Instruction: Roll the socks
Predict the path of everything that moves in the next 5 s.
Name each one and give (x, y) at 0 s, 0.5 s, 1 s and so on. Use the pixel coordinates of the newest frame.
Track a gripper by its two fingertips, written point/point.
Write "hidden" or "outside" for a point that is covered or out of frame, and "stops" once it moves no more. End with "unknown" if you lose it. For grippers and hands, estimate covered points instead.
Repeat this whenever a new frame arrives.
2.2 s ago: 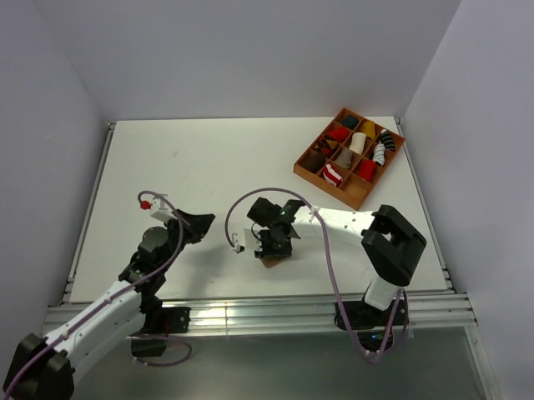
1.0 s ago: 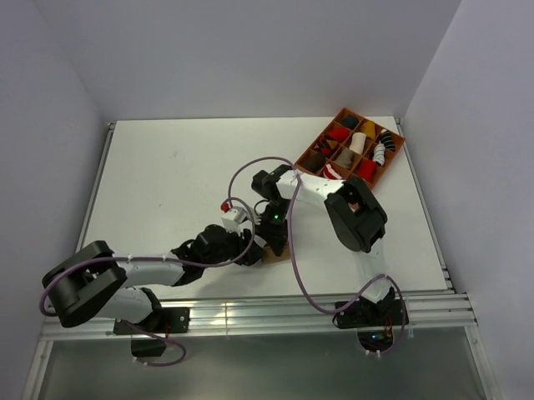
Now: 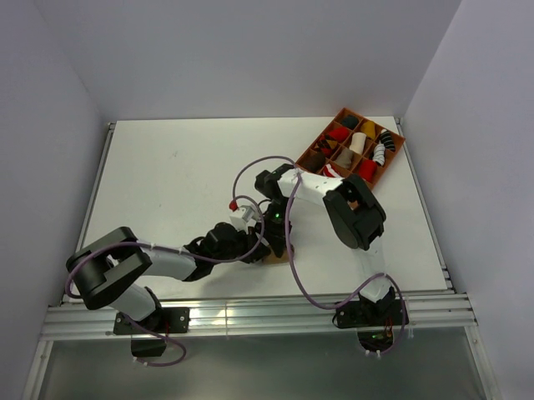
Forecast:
brown sock: (276, 252) (280, 250) (284, 247) (285, 246) (289, 246) (289, 247) hidden hidden hidden hidden hidden
robot's left gripper: (269, 250)/(270, 250) (270, 247)/(271, 247) (273, 244)/(273, 244) (274, 244)/(274, 244) (278, 244)/(279, 244) (282, 243)/(283, 243) (283, 243)/(284, 243) (282, 241)/(283, 241) (281, 239)/(282, 239) (280, 238)/(281, 238) (278, 233)/(279, 233)
robot's right gripper: (279, 256)/(280, 253) (281, 252)/(283, 246) (285, 245)/(288, 238) (294, 232)/(298, 225) (312, 217)/(319, 204) (300, 251)/(302, 234) (295, 258)/(294, 240) (292, 253)/(290, 238) (291, 251)/(289, 236) (290, 249)/(288, 235) (288, 244)/(287, 232)

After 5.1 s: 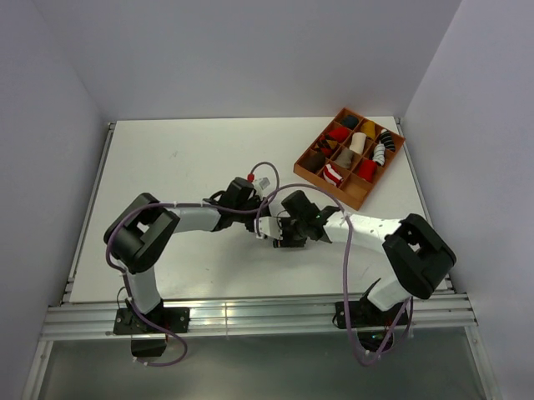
brown sock: hidden hidden (293, 234) hidden hidden hidden hidden (355, 188) (355, 189) stops
robot's left gripper: (277, 231)/(278, 231) (272, 221)/(274, 221) (266, 212)/(269, 211) (259, 205)/(262, 205) (255, 203)/(258, 203) (255, 203)/(258, 203) (255, 204)/(258, 204) (255, 206)/(258, 206) stops
robot's right gripper: (287, 242)/(286, 231) (290, 239)/(290, 229) (300, 230)/(302, 220) (327, 182)/(332, 174) (357, 172)/(364, 165) (358, 186)/(364, 178) (351, 186)/(358, 180) (350, 188)/(357, 182) (347, 195)/(353, 189) stops

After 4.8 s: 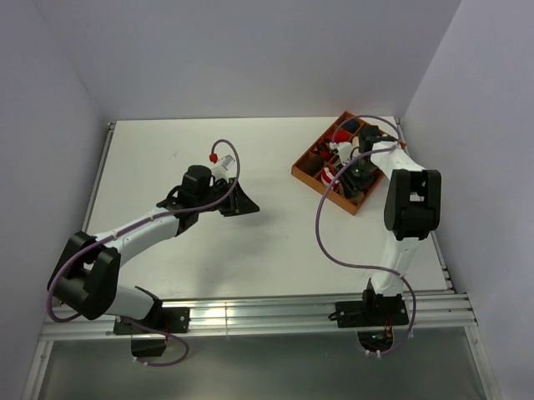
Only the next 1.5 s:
robot's right gripper: (347, 197)/(355, 192) (346, 198)/(359, 189) (346, 186)/(359, 178) (347, 160)/(366, 147)

